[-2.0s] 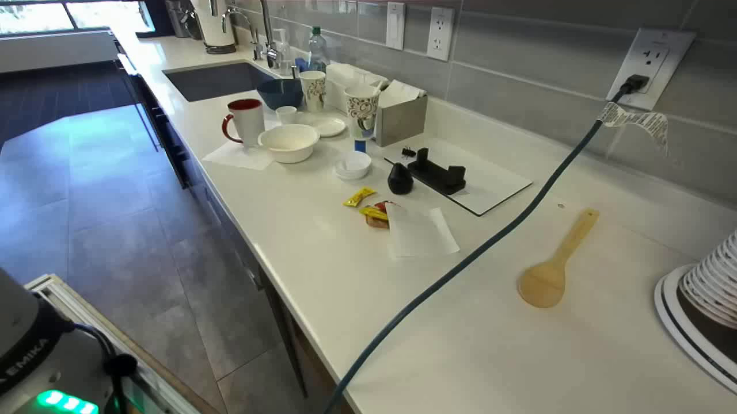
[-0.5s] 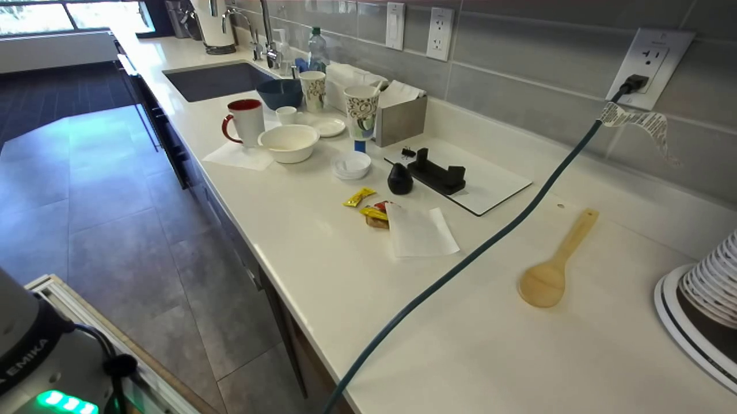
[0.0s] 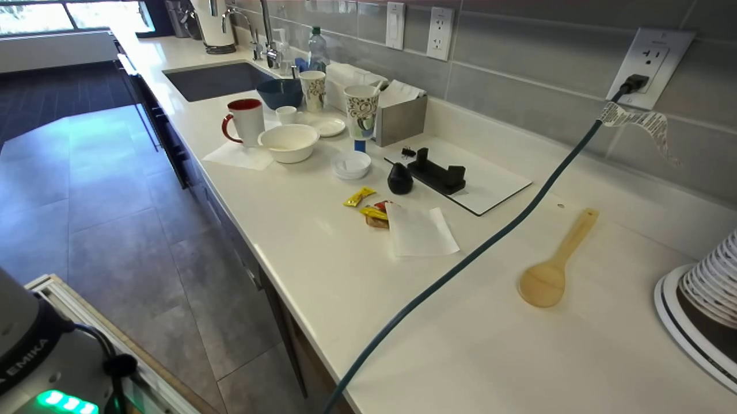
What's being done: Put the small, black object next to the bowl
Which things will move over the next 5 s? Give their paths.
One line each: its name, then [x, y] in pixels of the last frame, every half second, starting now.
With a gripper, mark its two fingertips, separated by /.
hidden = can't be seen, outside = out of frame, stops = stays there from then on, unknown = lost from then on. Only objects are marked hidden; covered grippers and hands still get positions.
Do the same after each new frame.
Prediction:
gripper: outside [363, 30]/[314, 63] [403, 62]/[360, 94] [407, 97]/[371, 121] [430, 89]/[400, 117] [428, 92]/[399, 119] [425, 112]/[401, 138] [416, 123]/[399, 144] [414, 134]/[407, 142] [413, 139]/[408, 145] [412, 145]/[407, 151]

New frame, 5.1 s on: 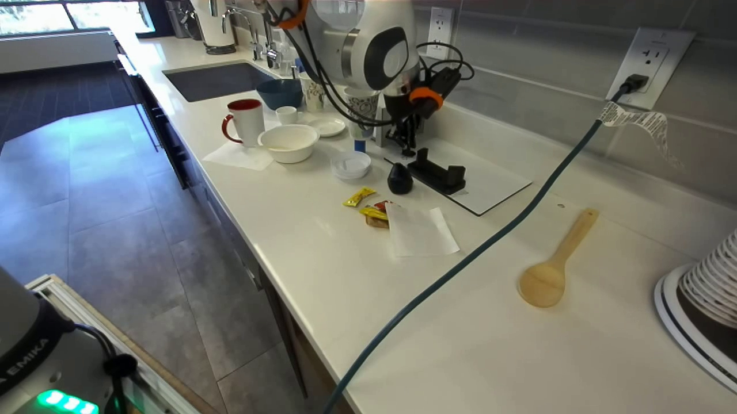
small black object: [409, 152] [409, 149] [410, 146] [402, 148] [387, 152] [376, 156] [367, 160] [350, 167] [320, 176] [314, 172] [307, 169]
gripper: [412, 147]/[407, 153] [412, 144]/[412, 144] [420, 138]/[419, 139] [407, 144]/[406, 145] [392, 151]/[391, 151] [375, 148]/[374, 149] [374, 149]/[373, 149] [348, 162]/[347, 162] [321, 168]/[320, 168] [314, 165]/[314, 165] [307, 162]/[306, 162]

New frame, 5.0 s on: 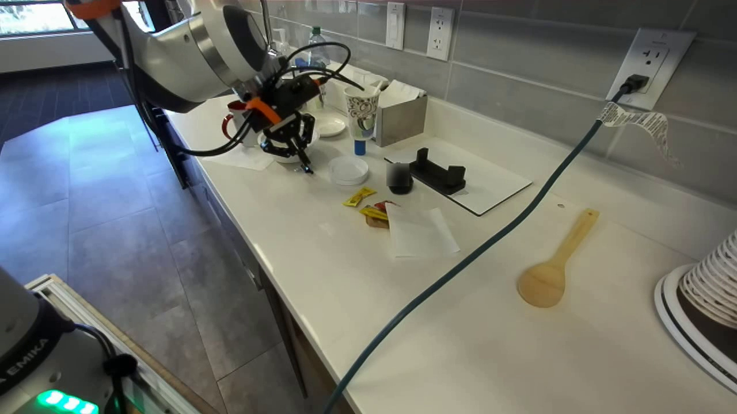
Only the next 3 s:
gripper: [307, 162]/[306, 162] [303, 161]/[302, 162] [309, 155]/[301, 163] [310, 152]/[288, 173] [300, 143]/[268, 167] [297, 131]/[259, 148] [287, 125]/[246, 139]

